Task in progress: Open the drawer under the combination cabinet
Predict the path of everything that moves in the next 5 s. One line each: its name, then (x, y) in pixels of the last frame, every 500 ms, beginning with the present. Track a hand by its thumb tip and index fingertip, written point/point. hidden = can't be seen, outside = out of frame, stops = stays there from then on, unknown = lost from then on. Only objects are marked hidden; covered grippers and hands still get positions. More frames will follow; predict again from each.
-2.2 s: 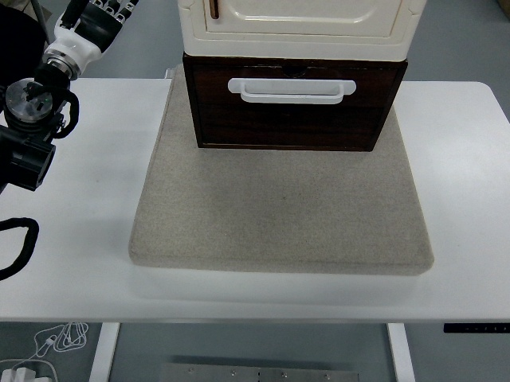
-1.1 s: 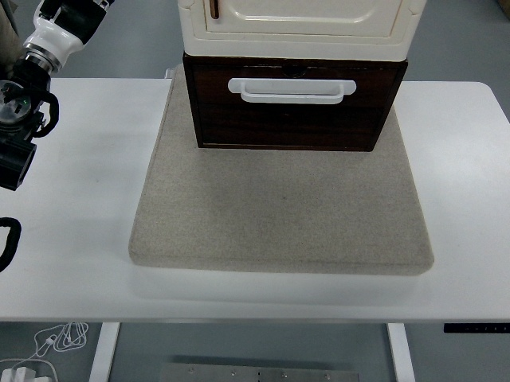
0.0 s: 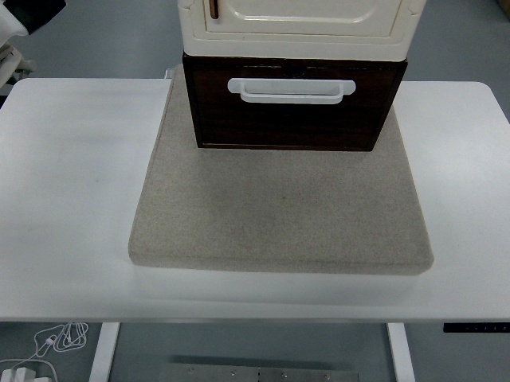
black and white robot hand: outside (117, 2)/(101, 0) (125, 48)/(153, 0) (153, 72)/(193, 1) (196, 86)/(245, 10) (245, 116)/(307, 39) (257, 149)/(321, 87) (245, 130)/(305, 76) (248, 127)/(303, 74) (257, 131)/(307, 79) (268, 142)/(315, 92)

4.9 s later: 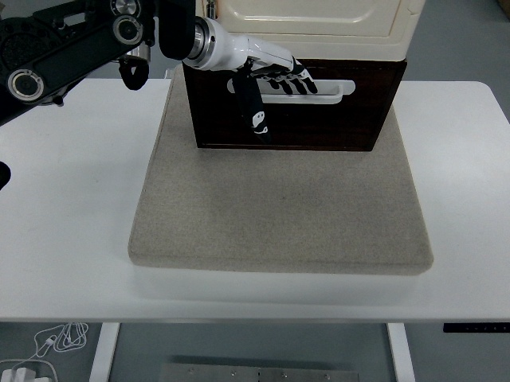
black and white robot hand: (268, 142)/(316, 92) (268, 140)/(315, 90) (271, 137)/(315, 86) (275, 142)/(318, 90) (274, 145)/(317, 95) (275, 147)/(319, 98) (273, 151)/(320, 103) (273, 154)/(321, 106) (273, 152)/(321, 103) (275, 153)/(323, 104) (274, 156)/(321, 108)

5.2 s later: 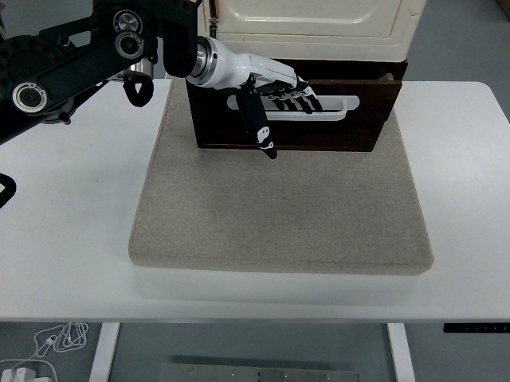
black and white robot hand: (273, 158)/(320, 110) (276, 159)/(323, 111) (277, 161)/(326, 113) (278, 162)/(328, 114) (279, 163)/(329, 115) (280, 166)/(330, 117) (277, 166)/(328, 119) (277, 166)/(327, 119) (276, 166)/(326, 119) (276, 171)/(325, 123) (277, 172)/(327, 124)

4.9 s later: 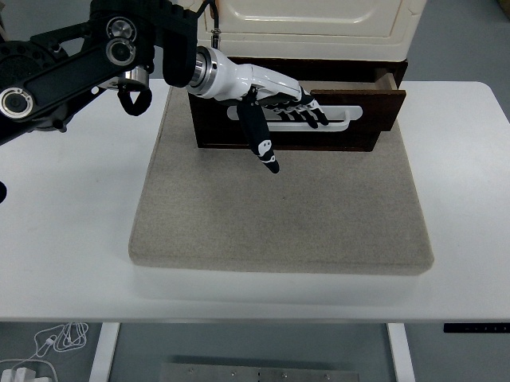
black and white robot hand: (277, 172)/(327, 124) (278, 174)/(330, 126) (280, 175)/(331, 127) (279, 175)/(331, 127) (278, 177)/(329, 129) (280, 180)/(331, 132) (280, 181)/(334, 132) (278, 180)/(332, 132) (276, 181)/(329, 134) (277, 183)/(329, 135) (280, 183)/(334, 134)

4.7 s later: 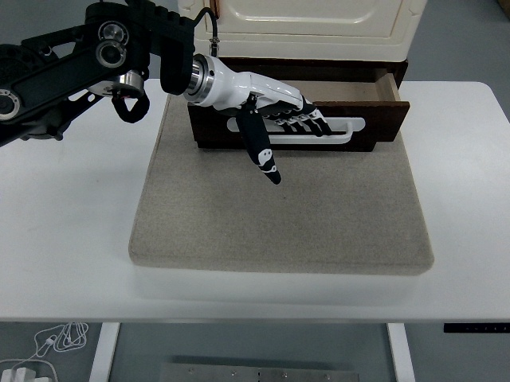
black and white robot hand: (278, 183)/(331, 135) (281, 182)/(335, 134) (280, 181)/(333, 132) (278, 183)/(332, 135) (281, 180)/(336, 130) (292, 164)/(349, 109) (336, 67)/(383, 20) outside outside outside outside

